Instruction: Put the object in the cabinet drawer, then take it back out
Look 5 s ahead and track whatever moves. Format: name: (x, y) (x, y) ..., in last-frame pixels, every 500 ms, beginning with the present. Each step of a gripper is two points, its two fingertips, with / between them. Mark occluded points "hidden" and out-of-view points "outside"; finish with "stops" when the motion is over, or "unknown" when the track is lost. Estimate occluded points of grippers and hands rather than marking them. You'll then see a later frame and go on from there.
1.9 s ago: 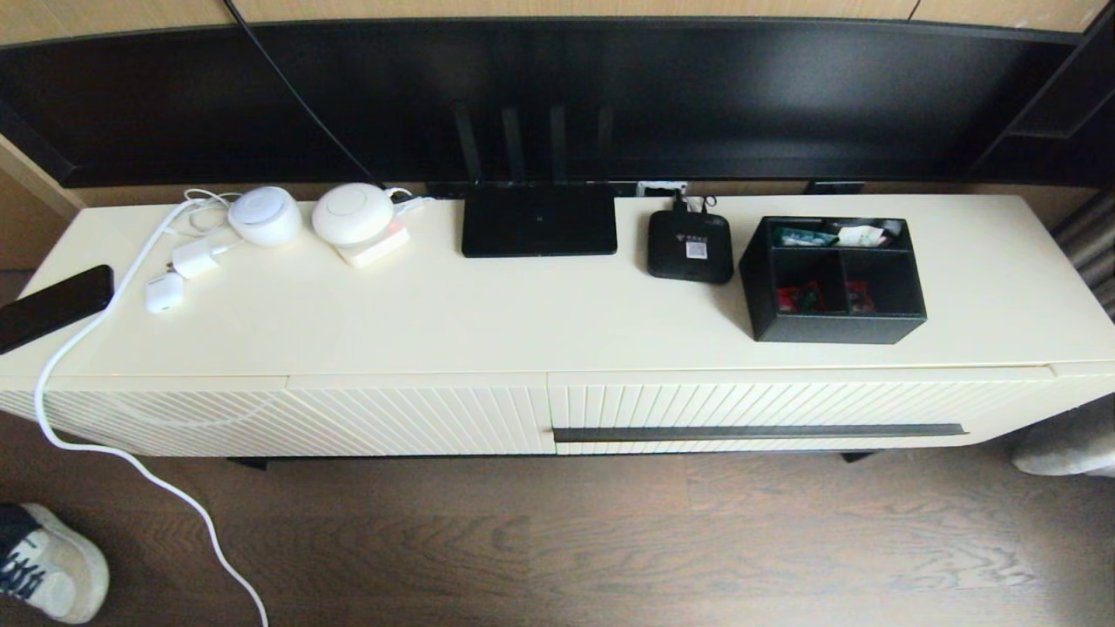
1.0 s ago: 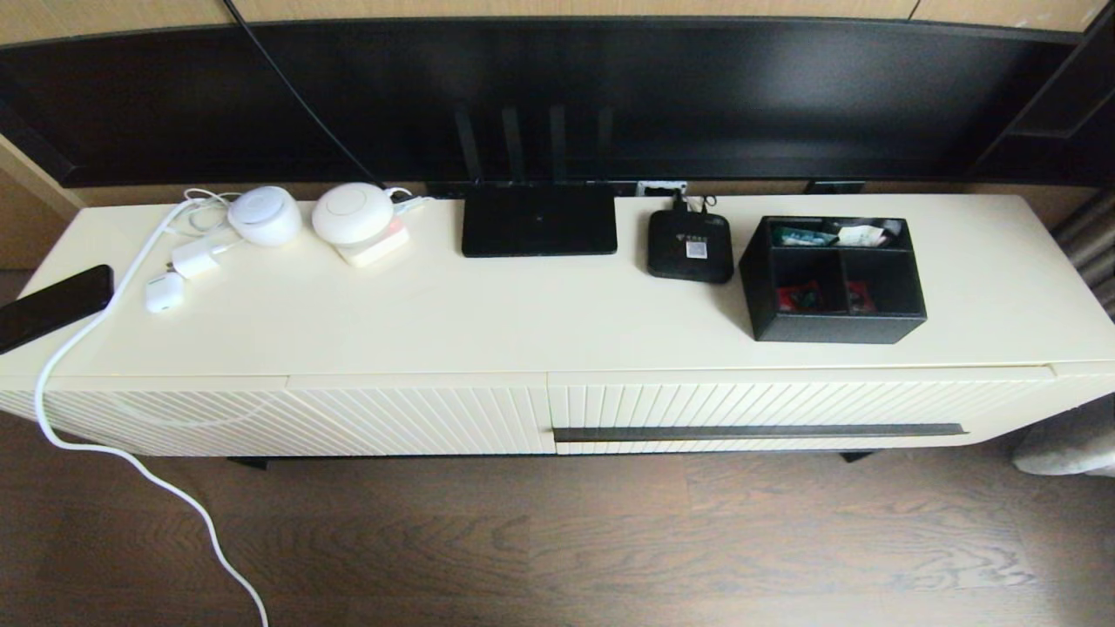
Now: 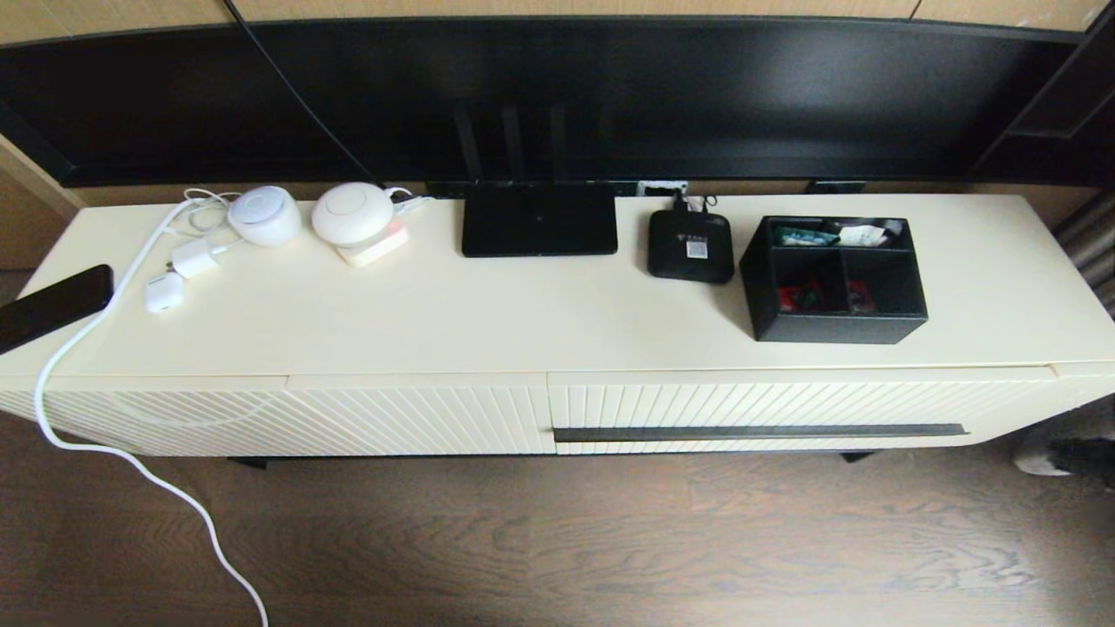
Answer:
cream drawer with black handle: (784, 404) (784, 404) (784, 404) (784, 404) (784, 404) (784, 404) (784, 404) (785, 406) (790, 417) (797, 432) (800, 437)
robot's right gripper: (1076, 427)/(1078, 426) (892, 470)/(893, 468) (829, 450)/(829, 449) (804, 478)/(804, 458) (765, 497)/(763, 438) (748, 488)/(746, 420) (739, 479)/(739, 410) (742, 487)/(741, 416) (760, 536)/(753, 458) (794, 602)/(777, 510) (812, 599)/(796, 501)

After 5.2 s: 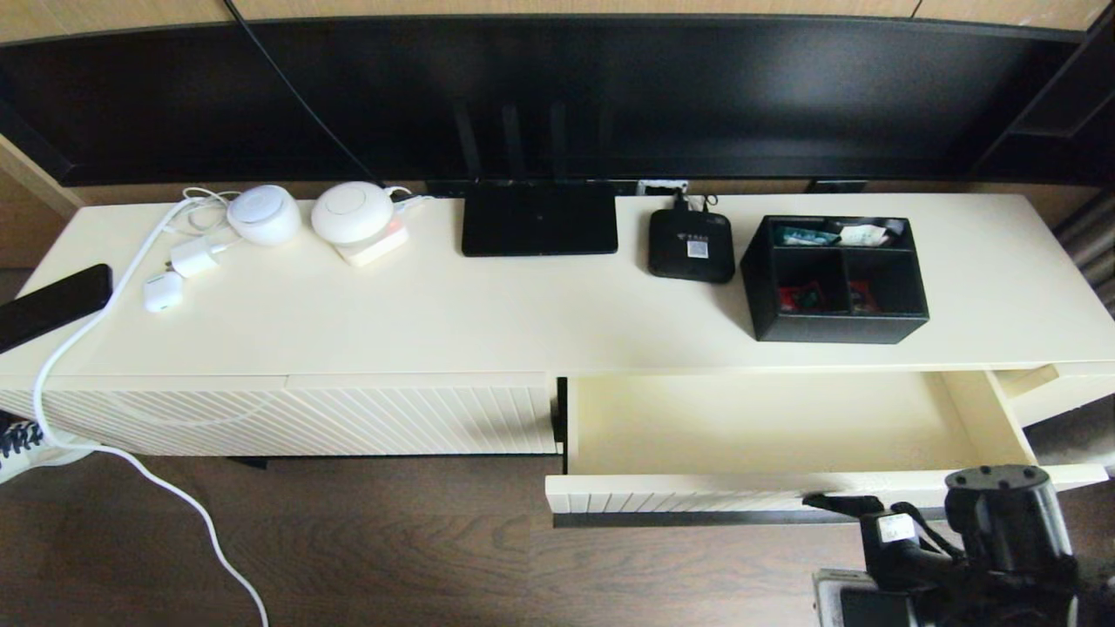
cream drawer with black handle: (800, 437) (800, 437) (800, 437) (800, 437) (800, 437) (800, 437) (800, 439) (807, 466) (813, 490) stops
robot's right gripper: (824, 592)/(810, 490) (899, 597)/(895, 484) (937, 513)/(938, 512) (861, 443)/(863, 443) (822, 413)/(824, 412) (802, 418)/(804, 418) (824, 460)/(826, 460) (849, 515)/(851, 515) (869, 575)/(871, 574) (874, 492)/(876, 491) (917, 299)/(919, 299)

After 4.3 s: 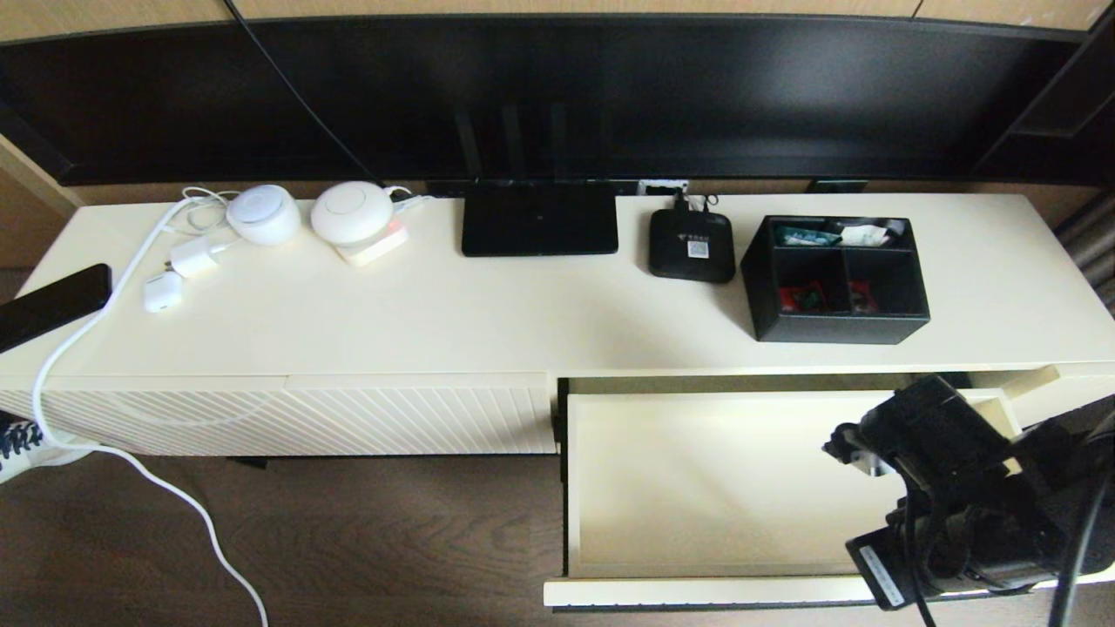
black compartment organizer box: (833, 280) (833, 280) (833, 280) (833, 280) (832, 278) (828, 273) (828, 273) (830, 276) (860, 317) (888, 362) (881, 450)
robot's right gripper: (870, 550)/(872, 549) (906, 361)/(908, 361) (890, 264)/(924, 260) (830, 245)/(906, 244) (796, 252)/(878, 257) (780, 254)/(860, 260) (787, 264)/(844, 269) (813, 269)/(818, 270) (825, 275)/(831, 275) (873, 348)/(880, 348) (873, 437)/(880, 437)

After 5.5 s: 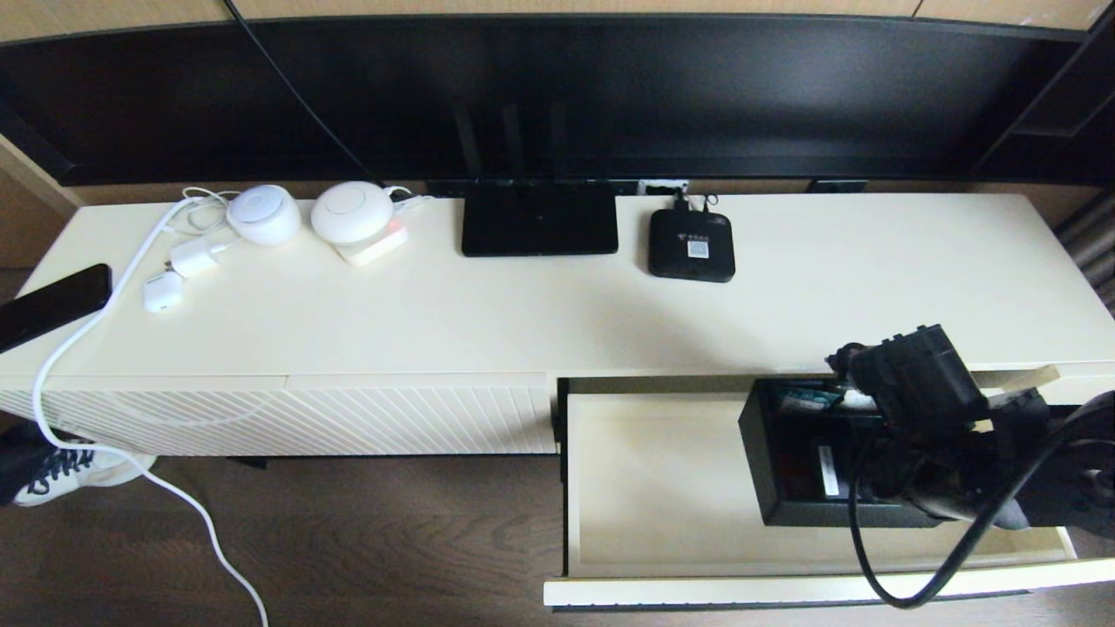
black compartment organizer box: (841, 453) (817, 454) (806, 468) (798, 473) (798, 463) (798, 463) (798, 463) (797, 461) (794, 449) (791, 438) (782, 407)
cream drawer with black handle: (815, 496) (815, 496) (815, 496) (815, 496) (815, 496) (815, 496) (815, 496) (815, 494) (812, 483) (809, 471) (801, 446)
robot's right gripper: (831, 440)/(838, 440) (804, 434)/(809, 434) (796, 452)/(801, 452) (776, 452)/(810, 452) (789, 425)/(859, 419) (867, 444)/(956, 428) (965, 602)/(967, 600) outside (837, 620)/(838, 618) (792, 552)/(793, 550) (779, 494)/(781, 493)

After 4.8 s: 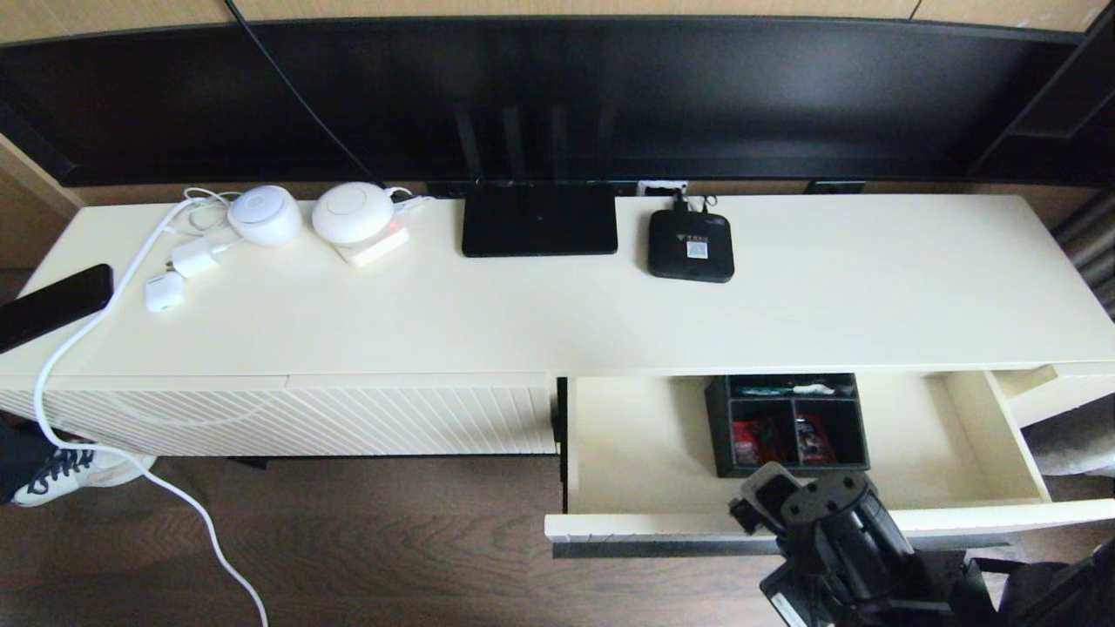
black compartment organizer box: (786, 420) (777, 388) hidden hidden hidden hidden hidden hidden hidden hidden hidden
cream drawer with black handle: (805, 456) (796, 432) (789, 415) (784, 404) stops
robot's right gripper: (788, 520)/(789, 519) (770, 463)/(771, 462) (764, 425)/(765, 424) (746, 385)/(748, 384) (766, 404)/(767, 404) (861, 490)/(862, 489) (936, 563)/(936, 561) (861, 534)/(863, 522) (786, 535)/(789, 471) (763, 538)/(760, 460) (740, 529)/(739, 449)

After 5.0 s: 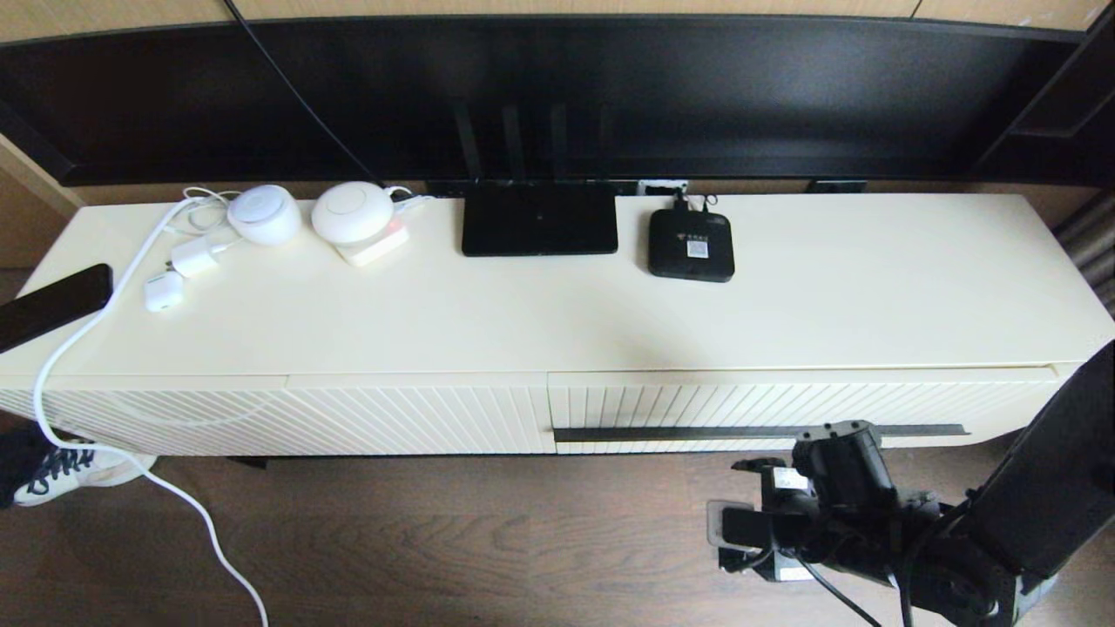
cream drawer with black handle: (784, 404) (784, 404) (784, 404) (784, 405) (786, 409) (791, 419) (795, 426) stops
robot's right gripper: (740, 529)/(739, 449) (731, 503)/(732, 426) (722, 492)/(723, 418) (721, 489)/(722, 416) (729, 511)/(728, 435) (743, 554)/(736, 471) (752, 585)/(739, 493) (772, 573)/(763, 511) (817, 510)/(817, 508) (863, 395)/(865, 394) (818, 375)/(820, 375)

